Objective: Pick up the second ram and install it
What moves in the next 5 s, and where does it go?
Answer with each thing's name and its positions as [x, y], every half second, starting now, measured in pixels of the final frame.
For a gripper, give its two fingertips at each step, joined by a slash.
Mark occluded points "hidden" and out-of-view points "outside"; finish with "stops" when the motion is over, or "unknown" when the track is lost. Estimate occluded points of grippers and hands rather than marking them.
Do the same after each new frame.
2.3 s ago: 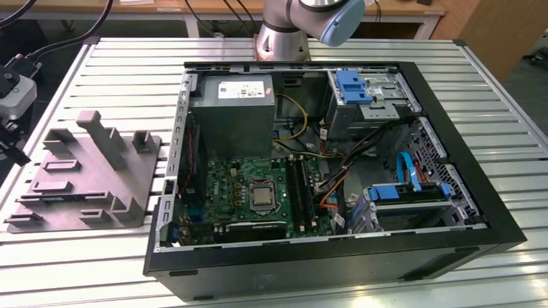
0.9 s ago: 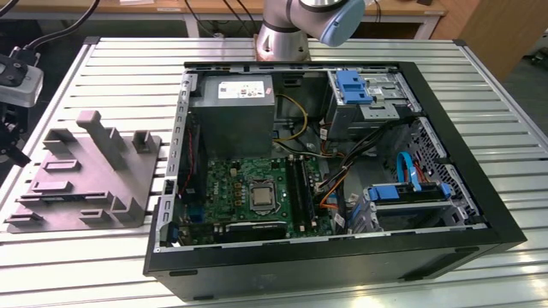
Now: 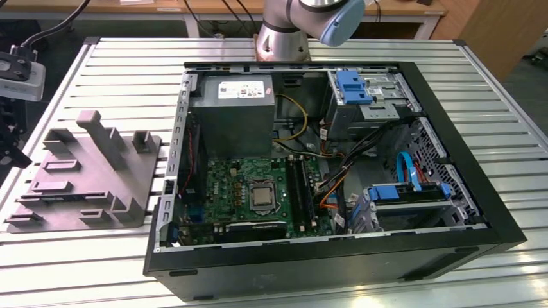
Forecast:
gripper: [28, 170]/[28, 170] [29, 171]/[29, 171] [31, 173]/[31, 173] [31, 173]/[31, 173] [35, 175]/[35, 175] [39, 178]/[39, 178] [42, 180]/[42, 180] [45, 183]/[45, 183] [47, 185]/[47, 185] [49, 187]/[49, 187] [51, 188]/[51, 188]

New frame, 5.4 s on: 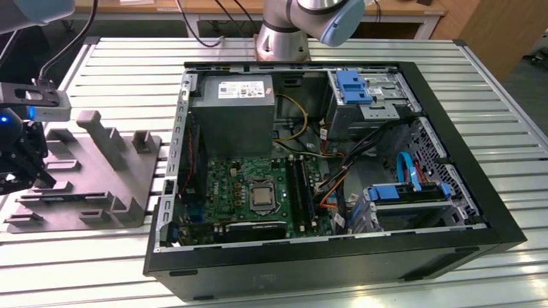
gripper: [53, 190]/[53, 190] [55, 192]/[55, 192] [57, 193]/[57, 194] [59, 195]/[59, 195] [60, 196]/[60, 196] [61, 197]/[61, 197] [60, 198]/[60, 198] [59, 198]/[59, 198] [59, 197]/[59, 198] [61, 194]/[57, 202] [61, 193]/[56, 204]

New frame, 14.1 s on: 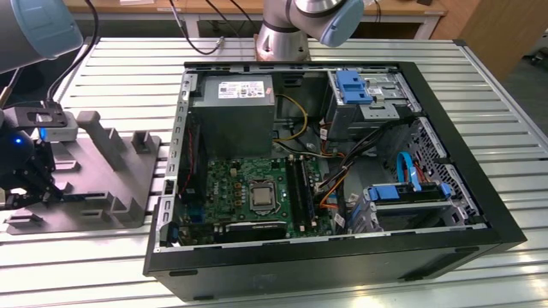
RAM stick: [64, 198] [64, 198] [63, 198] [63, 197] [63, 197] [62, 196] [60, 195] [59, 193] [57, 191] [54, 188] [52, 185]
gripper: [61, 201]/[61, 202] [61, 201]/[61, 202] [60, 200]/[60, 201] [60, 200]/[59, 201] [59, 200]/[59, 201] [58, 199]/[58, 200] [57, 198]/[56, 198] [54, 196]/[54, 197] [52, 194]/[52, 195] [49, 191]/[48, 192] [45, 188]/[45, 189]

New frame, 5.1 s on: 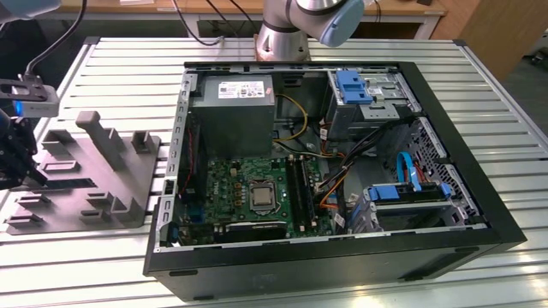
RAM stick: [51, 185] [51, 184] [50, 184] [49, 183] [46, 181] [41, 177] [34, 171] [28, 165] [21, 157] [15, 150] [10, 144]
gripper: [44, 188]/[44, 189] [43, 187]/[43, 188] [43, 187]/[43, 188] [43, 187]/[43, 188] [40, 185]/[40, 186] [35, 180]/[34, 181] [28, 175]/[28, 176] [20, 169]/[19, 169] [11, 162]/[11, 162] [2, 154]/[1, 155] outside

